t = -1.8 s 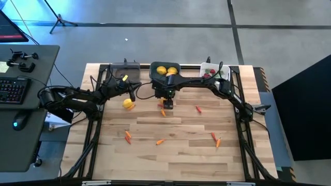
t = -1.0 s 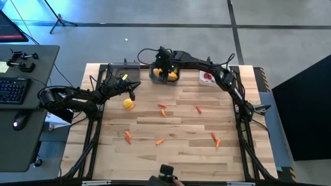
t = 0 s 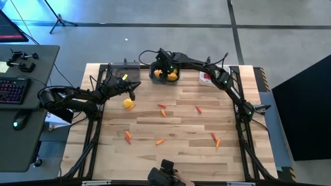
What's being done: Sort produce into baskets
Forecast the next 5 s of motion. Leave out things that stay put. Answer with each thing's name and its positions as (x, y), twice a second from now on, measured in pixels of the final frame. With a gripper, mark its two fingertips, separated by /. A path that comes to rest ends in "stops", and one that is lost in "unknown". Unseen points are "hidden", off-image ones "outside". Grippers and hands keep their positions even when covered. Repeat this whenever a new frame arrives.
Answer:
bright yellow lemon: (128, 103) (128, 103) (128, 103) (128, 103) (128, 103) (128, 103) (129, 101) (135, 94) (154, 75) (162, 75) (164, 75)
robot's left gripper: (141, 82)/(141, 83) (140, 84)/(141, 84) (141, 84)/(142, 84) (140, 86)/(140, 86) (132, 93)/(133, 95) (124, 99)/(127, 104) (124, 97)/(128, 103) (129, 94)/(130, 98) (154, 72)/(156, 76) (163, 72)/(163, 77) (162, 70)/(162, 77)
robot's right gripper: (161, 77)/(162, 73) (161, 79)/(163, 71) (158, 71)/(158, 70) (155, 74)/(155, 74) (173, 80)/(173, 80) (177, 84)/(177, 84) stops

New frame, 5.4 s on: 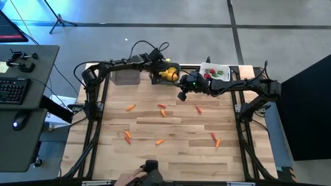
small orange carrot: (131, 107) (131, 107) (131, 107) (131, 107) (131, 107) hidden hidden hidden hidden (134, 75) (132, 72)
robot's left gripper: (161, 69)/(162, 76) (164, 73)/(164, 74) (167, 71)/(167, 71) (159, 76)/(159, 76) (148, 97)/(148, 97) (131, 109)/(131, 110) (126, 107)/(128, 110) (126, 108)/(127, 110) (131, 105)/(131, 105) (133, 81)/(133, 81) (130, 77)/(130, 77)
robot's right gripper: (177, 85)/(177, 85) (177, 84)/(177, 84) (177, 85)/(177, 85) (178, 91)/(178, 91) (174, 103)/(174, 103) (173, 103)/(173, 103) (173, 103)/(173, 103) (173, 103)/(173, 103) (173, 102)/(173, 102) (173, 100)/(173, 100) (174, 96)/(174, 96)

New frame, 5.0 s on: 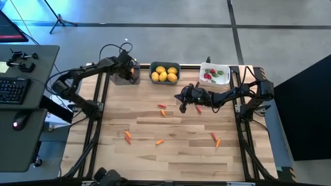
small orange carrot: (132, 72) hidden hidden hidden (134, 78) hidden hidden (134, 78) stops
small red carrot: (199, 110) (199, 110) (199, 110) hidden hidden hidden hidden (134, 79) hidden hidden hidden
robot's left gripper: (130, 77)/(130, 77) (130, 75)/(132, 77) (137, 84)/(137, 85) (151, 90)/(151, 90) (147, 87)/(147, 87) (138, 78)/(138, 78) (134, 73)/(134, 73) (128, 68)/(128, 68) stops
robot's right gripper: (174, 96)/(174, 96) (175, 95)/(175, 95) (178, 99)/(178, 99) (194, 109)/(197, 107) (198, 111)/(199, 110) (176, 104)/(177, 104) (150, 89)/(150, 89) (138, 78)/(138, 78) (137, 74)/(137, 74) (137, 76)/(137, 75) (135, 78)/(138, 74)

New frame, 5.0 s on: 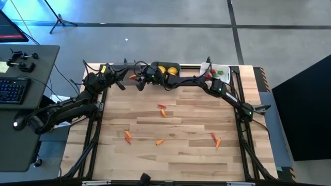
small orange carrot: (128, 134) (128, 134) (128, 134) (128, 134) (128, 134) (129, 134) (133, 126) (137, 87) (131, 71) hidden hidden
robot's left gripper: (128, 68)/(128, 68) (128, 69)/(128, 69) (136, 81)/(136, 81) (136, 107)/(136, 107) (131, 127)/(130, 129) (128, 130)/(126, 134) (131, 129)/(131, 129) (137, 88)/(137, 88) (127, 70)/(127, 70) (128, 71)/(130, 72) (136, 69)/(136, 69)
robot's right gripper: (135, 78)/(138, 74) (138, 79)/(138, 79) (159, 85)/(159, 85) (172, 92)/(172, 92) (172, 94)/(172, 94) (172, 94)/(172, 94) (172, 95)/(172, 95) (172, 94)/(172, 94) (172, 94)/(172, 94) (174, 95)/(174, 95) (168, 101)/(170, 97)

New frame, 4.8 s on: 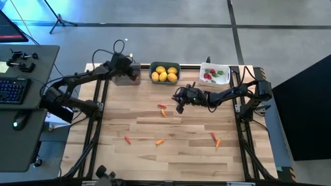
small red carrot: (162, 106) (162, 106) (160, 105) (151, 96) (136, 81) hidden hidden hidden hidden (136, 82) (136, 82)
robot's left gripper: (132, 68)/(134, 70) (139, 72)/(139, 72) (138, 79)/(138, 79) (133, 79)/(133, 79) (128, 73)/(128, 73) (127, 72)/(127, 72) (127, 72)/(127, 72) (127, 73)/(127, 73) (128, 73)/(128, 73) stops
robot's right gripper: (172, 98)/(173, 96) (163, 105)/(164, 102) (162, 107)/(162, 105) (154, 97)/(154, 96) (137, 78)/(137, 78) (133, 74)/(133, 73) (133, 76)/(135, 73) (136, 77)/(136, 77) (144, 87)/(144, 87) (175, 100)/(175, 100) (197, 129)/(197, 129)

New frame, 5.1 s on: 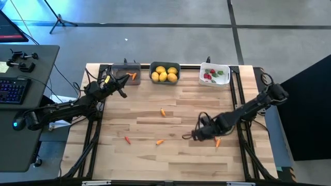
small orange carrot: (218, 143) hidden hidden hidden hidden hidden hidden (134, 72) (130, 73) stops
robot's left gripper: (129, 75)/(129, 75) (130, 76)/(130, 76) (130, 76)/(130, 76) (130, 76)/(130, 76) (130, 77)/(130, 77) (131, 77)/(131, 77) (130, 76)/(130, 76) (130, 76)/(130, 76) (133, 77)/(133, 77) (131, 84)/(131, 84) (130, 106)/(130, 106)
robot's right gripper: (202, 136)/(202, 136) (217, 145)/(221, 146) (215, 145)/(220, 146) (223, 144)/(224, 144) (190, 109)/(190, 109) (154, 81)/(154, 81) (138, 73)/(138, 73) (136, 75)/(137, 74) (136, 76)/(138, 73) (136, 85)/(137, 84) (159, 89)/(159, 89)

